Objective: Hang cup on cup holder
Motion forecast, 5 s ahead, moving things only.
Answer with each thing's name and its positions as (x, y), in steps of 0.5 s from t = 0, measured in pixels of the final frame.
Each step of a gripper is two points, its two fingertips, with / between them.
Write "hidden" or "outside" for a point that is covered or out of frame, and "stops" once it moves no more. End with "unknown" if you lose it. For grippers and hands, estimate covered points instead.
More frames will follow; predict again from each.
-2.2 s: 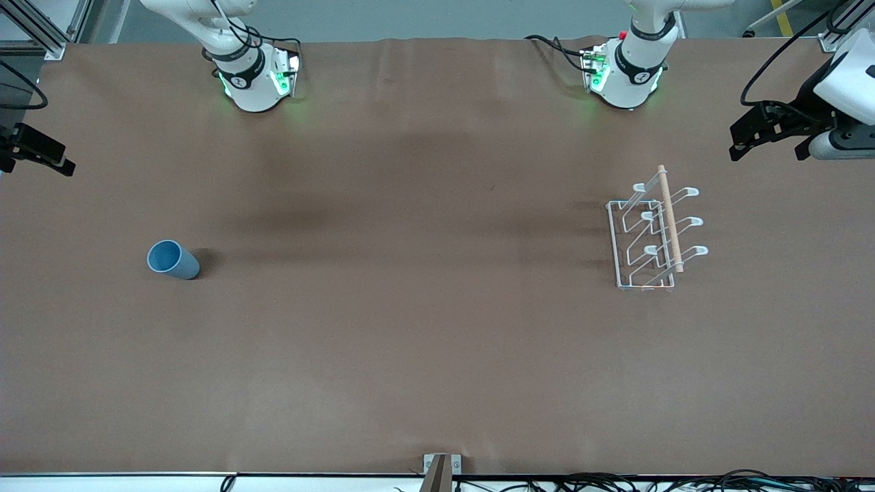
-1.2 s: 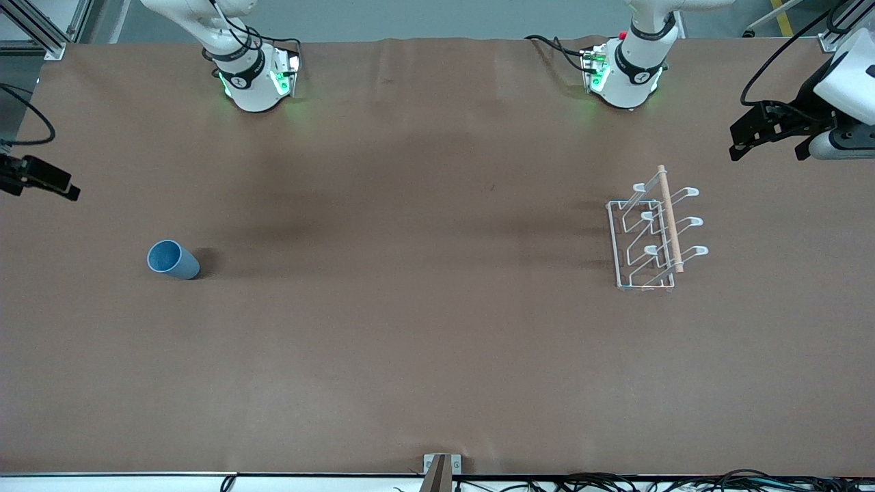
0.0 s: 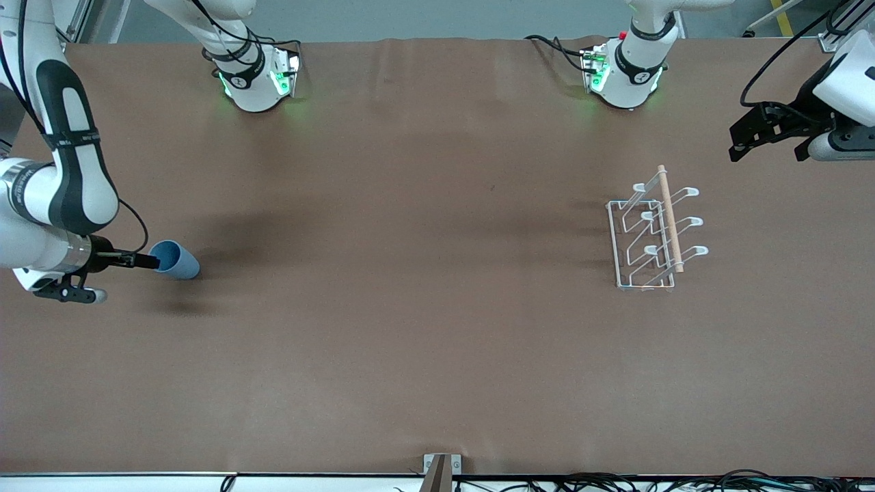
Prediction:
blue cup: (174, 260) (174, 260) (175, 260) (176, 254) (235, 244) (305, 234) (350, 228) (366, 227) (381, 227) (381, 220) (381, 215)
robot's left gripper: (734, 157)/(795, 156) (733, 158)/(794, 157) (733, 158)/(794, 157) (733, 158)/(794, 157) (729, 157)/(789, 157) (658, 154)/(715, 165) (599, 168)/(655, 185) (516, 161)/(566, 187) (425, 155)/(467, 187) (392, 184)/(423, 219) (386, 181)/(410, 218)
robot's right gripper: (119, 258)/(154, 263) (142, 253)/(171, 256) (161, 255)/(164, 255) (159, 252)/(161, 252) (220, 245)/(222, 245) (299, 232)/(300, 231) (357, 230)/(357, 229) (371, 231)/(371, 230) (375, 227)/(375, 227) (375, 220)/(375, 219) (375, 215)/(376, 214)

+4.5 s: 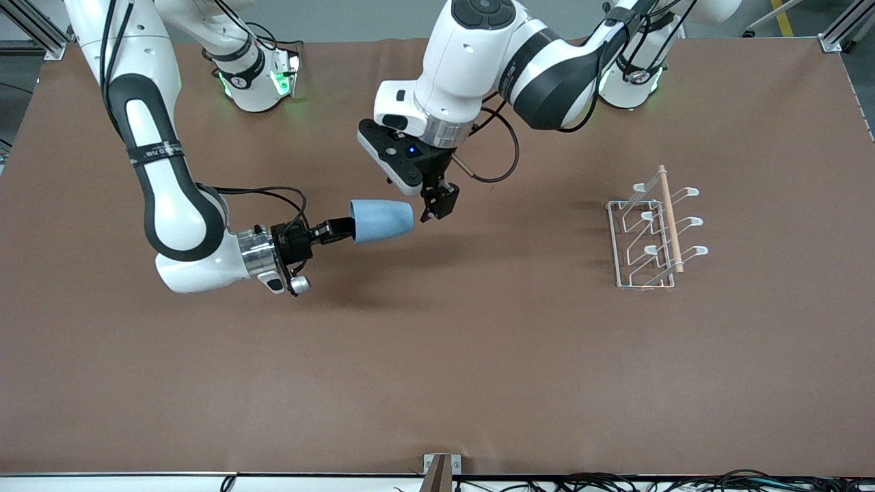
blue cup: (381, 220) (381, 215) (381, 215) (406, 221) (432, 228) (481, 241) (619, 271) (680, 268) (680, 261) (669, 251) (658, 241)
robot's left gripper: (392, 183)/(423, 218) (387, 181)/(411, 218) (377, 188)/(397, 225) (379, 201)/(392, 232) (396, 208)/(409, 238) (476, 223)/(492, 253) (639, 254)/(654, 290) (685, 254)/(692, 290) (689, 245)/(689, 281) (685, 236)/(683, 270) (667, 227)/(667, 258)
robot's right gripper: (375, 220)/(375, 220) (375, 215)/(376, 214) (375, 214)/(376, 214) (376, 214)/(376, 213) (374, 213)/(375, 210) (310, 234)/(321, 225) (185, 245)/(216, 233) (65, 240)/(113, 230) (16, 233)/(72, 225) (15, 218)/(70, 214) (26, 201)/(81, 200)

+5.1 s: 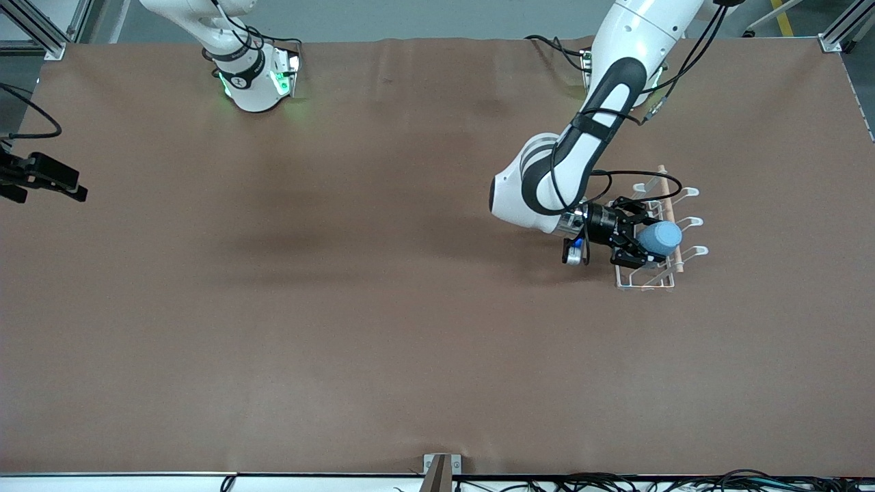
blue cup: (656, 239) (658, 242) (651, 251) (638, 259) stops
robot's left gripper: (665, 227)/(666, 257) (666, 228)/(666, 259) (666, 232)/(668, 261) (661, 231)/(666, 265) (632, 230)/(657, 260) (629, 238)/(671, 265) (662, 214)/(718, 238) (719, 191)/(780, 202) (736, 177)/(799, 180) stops
robot's right gripper: (27, 197)/(82, 196) (38, 185)/(92, 186) (30, 181)/(85, 182) (36, 182)/(89, 187) stops

